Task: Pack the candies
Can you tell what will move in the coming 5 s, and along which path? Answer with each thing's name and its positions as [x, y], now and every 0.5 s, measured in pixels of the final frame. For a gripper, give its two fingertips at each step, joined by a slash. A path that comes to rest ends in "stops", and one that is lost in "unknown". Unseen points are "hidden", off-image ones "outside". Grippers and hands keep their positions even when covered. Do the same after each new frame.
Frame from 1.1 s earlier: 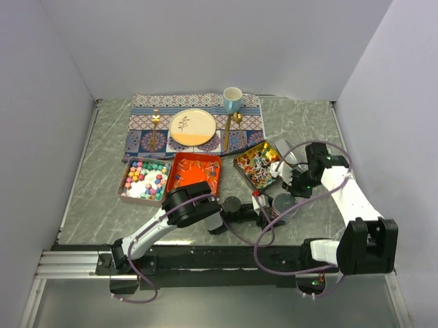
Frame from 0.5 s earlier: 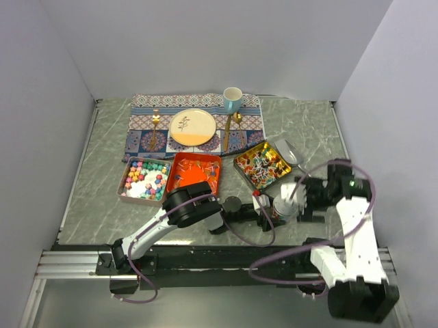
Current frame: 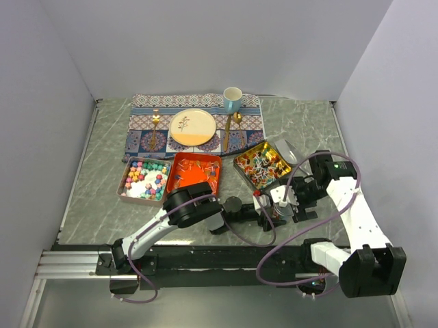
clear lidded candy jar: [281, 211] [280, 211] [279, 211] [279, 211] [280, 212] [282, 213] [279, 215] [276, 212] [274, 209] stops
robot's left gripper: [279, 208]/[283, 225] [279, 208]/[283, 225] [279, 208]/[283, 225] [279, 207]/[283, 225] [275, 206]/[282, 226] [254, 215]/[262, 235] [253, 228]/[256, 251] [245, 203]/[249, 226] [253, 199]/[253, 199] [265, 205]/[265, 205] [269, 204]/[269, 204]
robot's right gripper: [295, 217]/[286, 193] [292, 217]/[281, 194] [292, 216]/[280, 195] [288, 216]/[285, 195] [284, 215]/[288, 195] [284, 217]/[289, 196] [281, 224]/[287, 201] [269, 214]/[277, 193] [267, 214]/[276, 195] [266, 212]/[276, 193] [267, 211]/[278, 192]

